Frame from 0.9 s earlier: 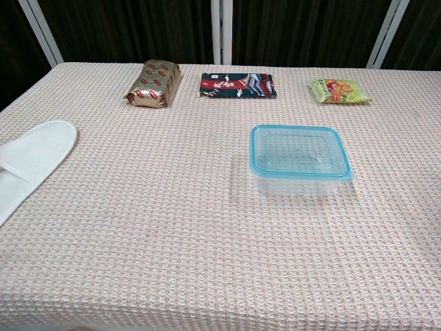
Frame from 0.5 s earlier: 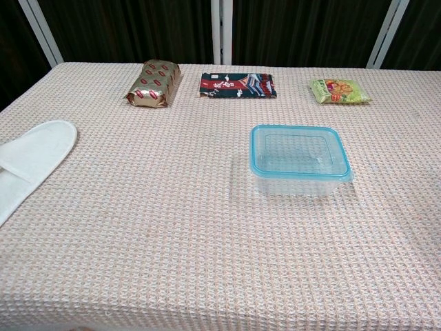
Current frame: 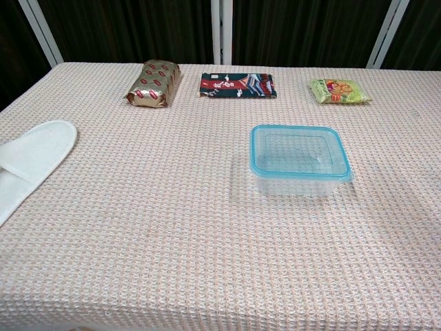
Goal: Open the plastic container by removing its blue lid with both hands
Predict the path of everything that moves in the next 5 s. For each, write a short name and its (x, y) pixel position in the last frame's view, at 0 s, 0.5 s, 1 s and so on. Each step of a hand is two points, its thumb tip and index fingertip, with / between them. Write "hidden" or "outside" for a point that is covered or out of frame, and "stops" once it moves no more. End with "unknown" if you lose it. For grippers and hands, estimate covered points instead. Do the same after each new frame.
blue plastic lid: (300, 152) (300, 152) (277, 149) (241, 133) (233, 130) (233, 130) (233, 130) (233, 130) (233, 130) (237, 131) (245, 134)
clear plastic container: (298, 163) (298, 163) (276, 159) (240, 144) (232, 141) (232, 141) (232, 141) (232, 141) (233, 141) (236, 142) (244, 145)
left robot hand: outside outside outside outside (73, 112)/(132, 32) (147, 133)/(214, 75) (176, 146)/(239, 99) (187, 149)/(246, 106) (189, 148)/(246, 106) (196, 150)/(247, 110) (205, 155)/(251, 115)
right robot hand: outside (380, 171)/(342, 94) (331, 170)/(286, 97) (276, 158)/(232, 90) (356, 112)/(321, 19) (425, 100)/(405, 0) (437, 110)/(420, 2) (434, 118)/(414, 11) (435, 123)/(415, 18) (409, 138)/(384, 37) (337, 162)/(305, 69)

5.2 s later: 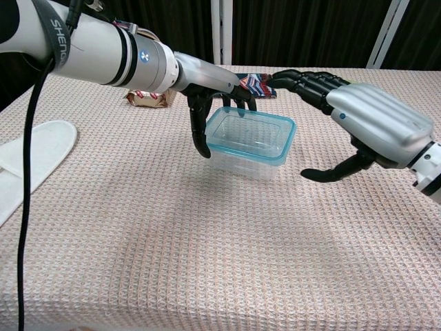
blue plastic lid: (249, 134) (248, 137) (248, 138) (248, 138) (248, 134) (249, 130) (251, 127) (247, 117) (280, 94) (321, 91) (330, 124)
clear plastic container: (247, 146) (246, 148) (247, 149) (247, 149) (247, 149) (247, 149) (248, 148) (237, 148) (230, 148) stops
left robot hand: (209, 157)/(254, 116) (208, 160)/(252, 118) (209, 161)/(253, 118) (208, 161)/(252, 118) (209, 161)/(252, 118) (209, 161)/(253, 117) (209, 159)/(254, 114) (193, 153)/(240, 100) (155, 133)/(199, 76) (100, 105)/(135, 42) (59, 88)/(85, 18)
right robot hand: (301, 173)/(266, 83) (275, 175)/(241, 86) (268, 176)/(233, 88) (266, 172)/(232, 82) (268, 165)/(235, 73) (269, 155)/(246, 82) (269, 145)/(263, 125) (271, 133)/(273, 125) (307, 111)/(309, 103) (349, 103)/(345, 68) (361, 115)/(346, 39)

